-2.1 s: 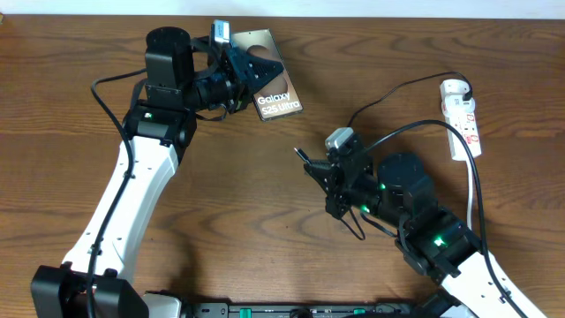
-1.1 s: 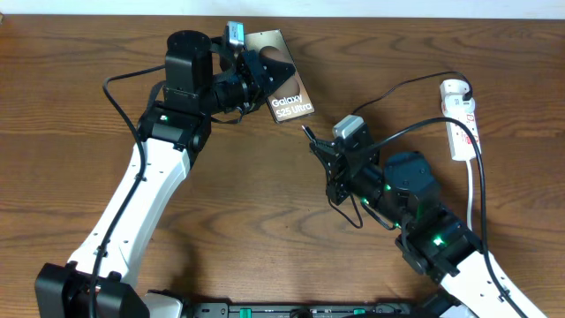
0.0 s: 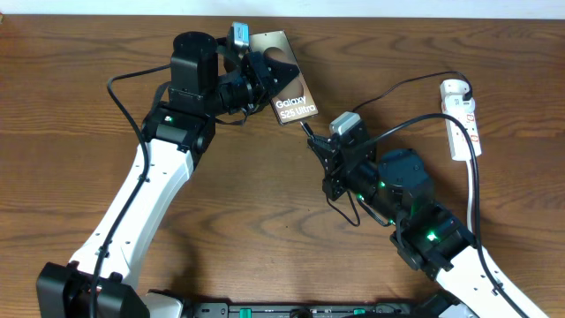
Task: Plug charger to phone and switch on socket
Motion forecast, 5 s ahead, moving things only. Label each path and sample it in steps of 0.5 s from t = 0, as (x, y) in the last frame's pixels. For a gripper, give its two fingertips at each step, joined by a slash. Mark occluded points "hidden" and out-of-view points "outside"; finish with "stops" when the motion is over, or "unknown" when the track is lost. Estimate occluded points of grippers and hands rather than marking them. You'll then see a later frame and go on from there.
Galaxy S25 Ultra phone: (283, 78) (284, 78) (286, 77) (288, 77) (288, 76) (286, 73) (287, 72) (290, 69) (293, 67) (303, 75) (306, 95)
black charger cable: (361, 138) (361, 138) (361, 138) (360, 139) (359, 138) (358, 138) (357, 138) (357, 137) (357, 137) (354, 140) (349, 144)
robot's left gripper: (299, 70)/(300, 69) (299, 70)/(300, 70) (302, 71)/(303, 70) (304, 71)/(305, 71) (303, 70)/(304, 69) (301, 68)/(302, 67) (304, 67)/(305, 66) (309, 67)/(310, 67) (311, 66)/(313, 66) (323, 79)/(324, 79) (323, 98)/(324, 98)
robot's right gripper: (310, 140)/(310, 140) (312, 138)/(312, 138) (314, 136)/(314, 136) (311, 138)/(311, 138) (310, 135)/(310, 135) (308, 133)/(308, 133) (306, 133)/(306, 133) (306, 131)/(306, 131) (306, 129)/(306, 129) (286, 140)/(313, 125) (313, 131)/(351, 113)

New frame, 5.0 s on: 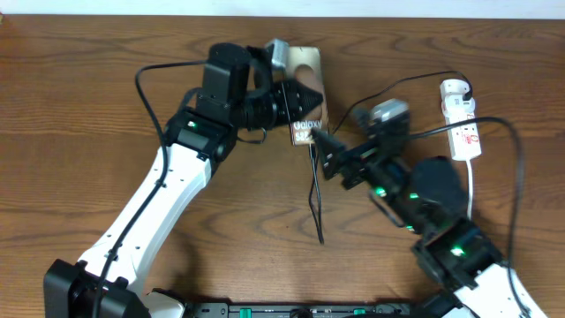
Galaxy S25 Ultra phone: (306, 95) (313, 103) (319, 110) (321, 109) (321, 107) (320, 105) (324, 100) (298, 122) (282, 136) stops
black charger cable: (349, 144) (348, 146) (346, 147) (346, 147) (346, 147) (345, 146) (344, 145) (341, 150) stops
robot's left gripper: (323, 98)/(324, 98) (334, 114)/(335, 115) (338, 118)/(339, 118) (339, 115)/(340, 116) (340, 114)/(341, 115) (336, 109)/(344, 114) (290, 72)/(310, 79) (270, 66)/(291, 70) stops
robot's right gripper: (313, 131)/(351, 113) (347, 123)/(381, 110) (327, 148)/(335, 137) (324, 150)/(325, 135) (318, 136)/(319, 126) (318, 132)/(318, 132) (320, 124)/(320, 124) (297, 140)/(297, 140) (284, 152)/(284, 152) (289, 149)/(295, 148) (287, 145)/(302, 145)

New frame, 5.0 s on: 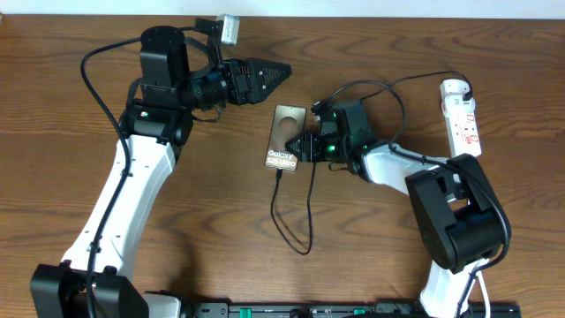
robot's right gripper: (287, 145)/(302, 145) (295, 111)/(317, 111) (346, 52)/(388, 46) (433, 38)/(479, 41) (505, 77)/(550, 93) (487, 114)/(526, 131) (477, 117)/(512, 136) (479, 113)/(514, 131) (475, 112)/(509, 131) stops

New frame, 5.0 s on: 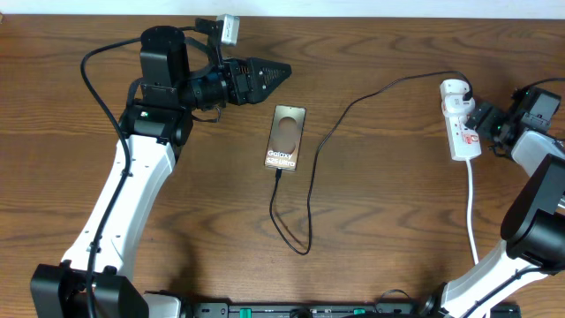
robot's right gripper: (474, 114)/(507, 134) (473, 115)/(505, 136) (472, 115)/(505, 137) (470, 116)/(502, 138) (469, 118)/(508, 134) (468, 121)/(509, 135) (468, 122)/(509, 135) (468, 122)/(509, 135) (480, 112)/(525, 126) (454, 89)/(509, 93) (384, 180)/(426, 174)

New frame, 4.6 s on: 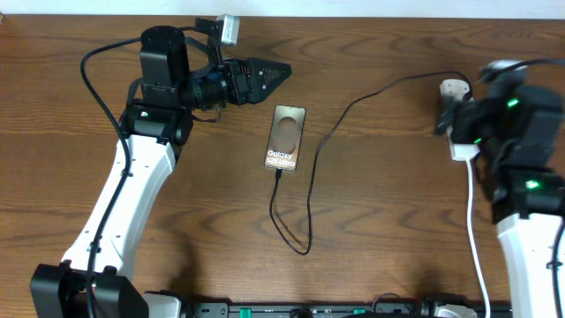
robot's left gripper: (270, 66)/(291, 69) (270, 66)/(291, 69) (270, 66)/(291, 69) (270, 66)/(291, 70) (270, 66)/(291, 69) (270, 66)/(291, 69) (270, 66)/(291, 70) (225, 94)/(260, 98) (189, 144)/(227, 148) (184, 179)/(220, 184) (167, 183)/(206, 186)
robot's right gripper: (433, 104)/(485, 104) (379, 189)/(419, 182) (372, 208)/(410, 200) (373, 207)/(413, 197) (383, 190)/(429, 178) stops

